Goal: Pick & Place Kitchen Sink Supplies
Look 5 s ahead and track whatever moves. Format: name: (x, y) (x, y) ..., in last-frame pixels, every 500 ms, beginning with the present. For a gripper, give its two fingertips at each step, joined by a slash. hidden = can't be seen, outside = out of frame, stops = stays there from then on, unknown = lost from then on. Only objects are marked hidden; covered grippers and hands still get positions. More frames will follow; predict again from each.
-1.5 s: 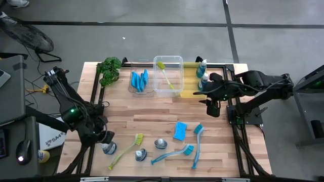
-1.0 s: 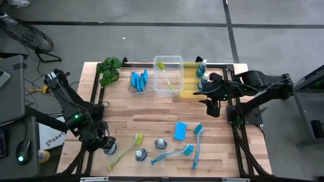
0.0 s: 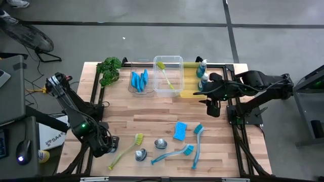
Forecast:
blue soap bottle: (108, 148) (114, 138) (120, 128) (136, 116) (156, 109) (166, 107) (167, 107) (167, 107) (167, 108) (177, 97) (188, 87)
robot's left gripper: (104, 145)/(109, 145) (104, 144)/(109, 144) (108, 130)/(112, 131) (128, 113)/(131, 116) (150, 103)/(152, 107) (156, 104)/(158, 109) (157, 104)/(158, 108) (157, 104)/(159, 108) (157, 104)/(159, 109) (155, 100)/(158, 107) (142, 86)/(146, 93)
robot's right gripper: (199, 102)/(200, 94) (199, 102)/(200, 94) (199, 102)/(200, 94) (185, 110)/(184, 102) (170, 111)/(169, 102) (167, 108)/(166, 99) (162, 114)/(160, 104) (160, 113)/(159, 106) (160, 112)/(159, 106) (162, 107)/(162, 101) (174, 88)/(176, 82)

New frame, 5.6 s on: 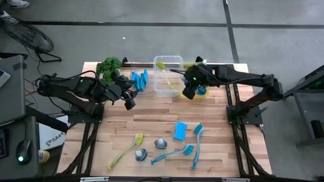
blue soap bottle: (194, 85) (194, 86) (193, 79) (193, 72) (193, 68) (193, 67) (192, 66) (192, 67) (192, 68) (192, 69) (193, 71)
robot's left gripper: (136, 81)/(140, 89) (136, 80)/(140, 87) (135, 76)/(140, 83) (132, 70)/(138, 77) (130, 68)/(137, 74) stops
robot's right gripper: (185, 84)/(188, 79) (187, 83)/(191, 80) (191, 75)/(195, 73) (190, 67)/(194, 65) (185, 61)/(189, 60) (188, 59)/(192, 58) (187, 60)/(192, 58) (186, 61)/(191, 59) (185, 62)/(190, 60) (187, 61)/(192, 59) (187, 63)/(193, 61)

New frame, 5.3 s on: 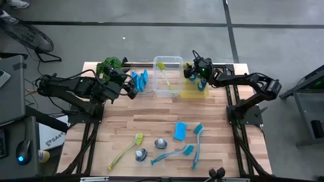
robot's left gripper: (130, 69)/(137, 75) (130, 68)/(137, 75) (129, 70)/(135, 77) (127, 78)/(131, 85) (123, 89)/(124, 96) (116, 91)/(115, 98) stops
robot's right gripper: (186, 63)/(193, 60) (192, 58)/(199, 55) (201, 60)/(207, 56) (203, 70)/(207, 66) (190, 99)/(195, 97) (186, 129)/(194, 129) (193, 140)/(201, 140) (193, 141)/(201, 140) (193, 141)/(201, 140) (194, 136)/(201, 135) (197, 132)/(200, 132)

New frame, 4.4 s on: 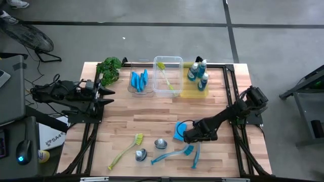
blue dish brush: (198, 146) (199, 141) (200, 137) (197, 121) (190, 95) (181, 75) (175, 69) (172, 68) (169, 67) stops
robot's left gripper: (116, 93)/(115, 100) (116, 93)/(115, 99) (116, 93)/(115, 99) (116, 93)/(115, 100) (116, 92)/(115, 99) (115, 89)/(115, 94) stops
robot's right gripper: (194, 137)/(202, 137) (197, 132)/(200, 132) (196, 130)/(198, 130) (192, 111)/(194, 111) (182, 87)/(184, 86) (176, 64)/(178, 62) (165, 60)/(166, 59) (164, 57)/(166, 57) (162, 60)/(164, 59) stops

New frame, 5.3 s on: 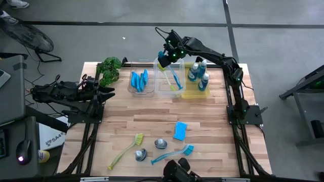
blue dish brush: (170, 70) (170, 70) (166, 73) (161, 75) stops
robot's left gripper: (115, 89)/(116, 93) (115, 89)/(116, 93) (115, 90)/(116, 94) (115, 90)/(116, 95) (115, 101)/(115, 105) (117, 115)/(118, 119) (121, 124)/(124, 128) (124, 142)/(128, 146) (125, 145)/(130, 149) (125, 145)/(129, 149) (125, 146)/(126, 147)
robot's right gripper: (164, 63)/(166, 62) (164, 64)/(166, 63) (163, 64)/(167, 63) (162, 62)/(166, 60) (168, 65)/(172, 62) (177, 78)/(181, 74) (184, 88)/(187, 83) (193, 99)/(195, 95) (196, 105)/(197, 100) stops

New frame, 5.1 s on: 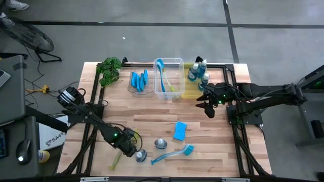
green dish brush: (125, 149) (123, 144) (140, 124) (157, 104) (174, 84) (177, 86) (179, 85) (179, 85) (179, 84) (178, 78) (178, 67)
robot's left gripper: (125, 146)/(126, 146) (124, 139)/(125, 140) (133, 121)/(134, 122) (160, 97)/(161, 98) (175, 82)/(176, 83) (178, 83)/(179, 84) (179, 82)/(180, 84) (179, 81)/(180, 83) (179, 81)/(180, 84) (171, 70)/(175, 77) (148, 66)/(153, 74)
robot's right gripper: (195, 105)/(196, 100) (194, 105)/(195, 100) (193, 105)/(194, 100) (188, 102)/(188, 97) (178, 100)/(177, 95) (174, 99)/(173, 92) (172, 98)/(171, 94) (172, 97)/(171, 95) (172, 97)/(171, 95) (172, 96)/(172, 94) (176, 84)/(177, 83)

